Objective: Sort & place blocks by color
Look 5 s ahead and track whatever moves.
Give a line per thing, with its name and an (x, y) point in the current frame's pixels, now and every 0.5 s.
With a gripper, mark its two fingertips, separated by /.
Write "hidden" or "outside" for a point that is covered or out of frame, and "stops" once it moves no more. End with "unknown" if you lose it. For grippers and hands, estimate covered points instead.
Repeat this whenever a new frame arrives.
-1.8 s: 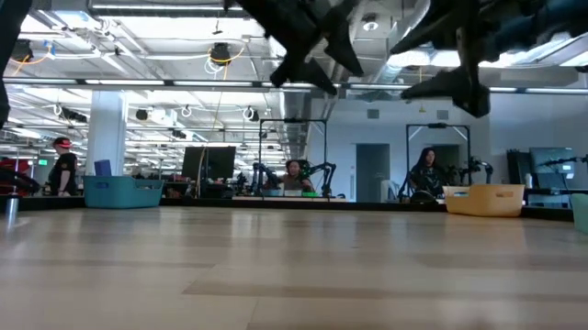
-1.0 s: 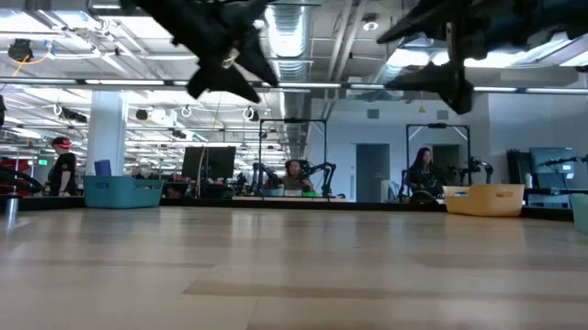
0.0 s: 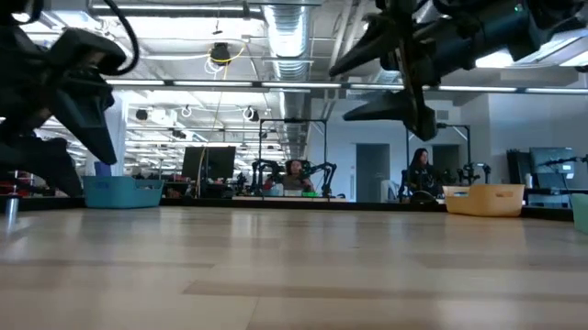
teal cube block: hidden hidden hidden hidden hidden hidden hidden (3, 221) (79, 185) (207, 126) (316, 69)
robot's left gripper: (83, 194)/(113, 167) (90, 222)/(119, 190) (67, 255)/(115, 217) (105, 194)/(118, 148) outside outside outside outside (110, 213)/(105, 211) (264, 135)/(268, 123) (326, 77)/(330, 60)
robot's right gripper: (330, 74)/(345, 117) (318, 64)/(334, 113) (326, 76)/(342, 123) (337, 90)/(353, 134) (353, 97)/(366, 138) (351, 97)/(365, 137) (362, 91)/(375, 136) (355, 90)/(371, 135) (388, 55)/(403, 106) (423, 20)/(425, 68) (409, 0)/(406, 36)

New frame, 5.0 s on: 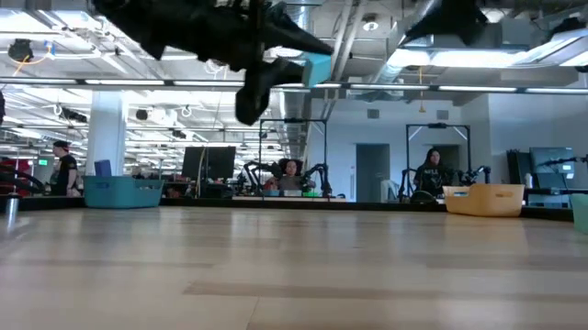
teal cube block: (316, 69) (335, 39) (333, 75) (346, 51) (343, 42) (344, 13) hidden hidden hidden hidden hidden
robot's left gripper: (326, 77)/(330, 60) (343, 45)/(345, 30) (339, 79)/(340, 66) (354, 56)/(353, 43) (350, 48)/(348, 35) (351, 18)/(347, 5) outside outside outside outside outside
robot's right gripper: (409, 0)/(406, 36) (384, 22)/(385, 36) (388, 62)/(401, 71) (372, 50)/(386, 62) (372, 54)/(381, 57) (365, 34)/(377, 36) (355, 4)/(365, 6) outside outside outside outside

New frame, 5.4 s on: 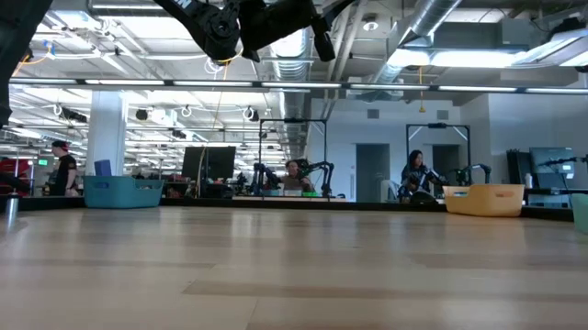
robot's left gripper: outside outside outside outside (370, 24)/(368, 2) (376, 38)/(377, 6) (378, 77)/(389, 49) (368, 85)/(378, 61) (347, 101)/(356, 82) (335, 102)/(345, 89) (335, 99)/(345, 87)
robot's right gripper: outside outside outside outside outside (445, 33)/(447, 43) (541, 80)/(542, 93) outside outside outside outside

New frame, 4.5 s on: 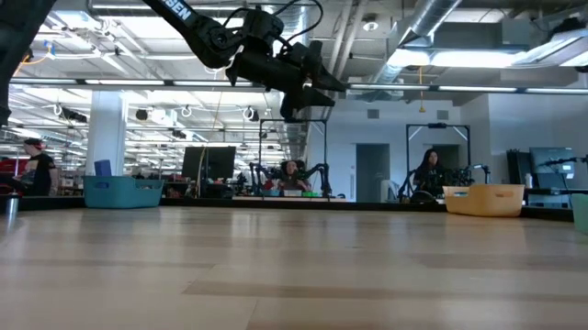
teal triangular block: (582, 214) (582, 214) (582, 214) (582, 214) (582, 214) (582, 214) (582, 214) (582, 214) (582, 214) (580, 211) (515, 153)
robot's left gripper: (335, 102)/(345, 89) (335, 99)/(345, 87) (335, 101)/(345, 88) (336, 111)/(345, 94) (337, 119)/(347, 101) (333, 121)/(343, 104) (320, 137)/(332, 122) (310, 151)/(323, 138) (306, 157)/(319, 145) (302, 163)/(316, 151) (317, 155)/(329, 141)
robot's right gripper: outside outside outside outside outside (562, 125)/outside (553, 176)/outside (557, 187)/outside (567, 217)/outside (578, 218)/outside (472, 144)/(487, 150)

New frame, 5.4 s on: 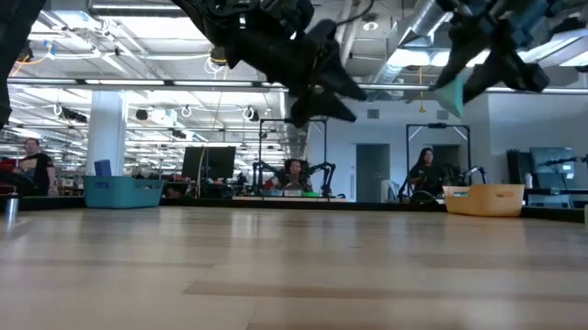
teal triangular block: (451, 94) (430, 59) (410, 24) (404, 13) (398, 2) hidden hidden hidden hidden hidden (392, 2)
robot's left gripper: (354, 120)/(363, 101) (405, 15)/outside outside outside outside outside outside outside outside outside outside
robot's right gripper: (438, 87)/(451, 99) (411, 38)/(420, 56) (400, 14)/(407, 34) (396, 2)/(402, 24) outside/(395, 5) outside outside outside outside outside outside

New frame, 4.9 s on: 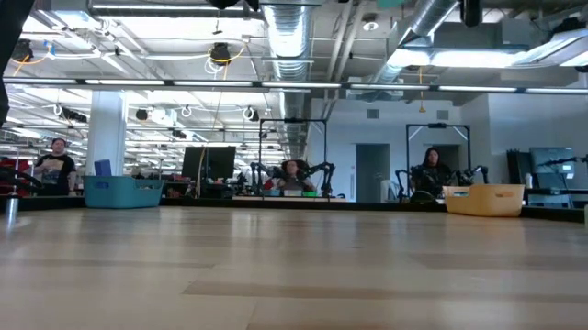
teal triangular block: (390, 0) (397, 12) (413, 35) (449, 24) (478, 30) (512, 45) (558, 67) hidden hidden hidden hidden
robot's left gripper: outside outside (423, 22)/(428, 15) (461, 23)/(469, 12) (460, 20)/(468, 10) (545, 13)/outside outside outside outside outside outside

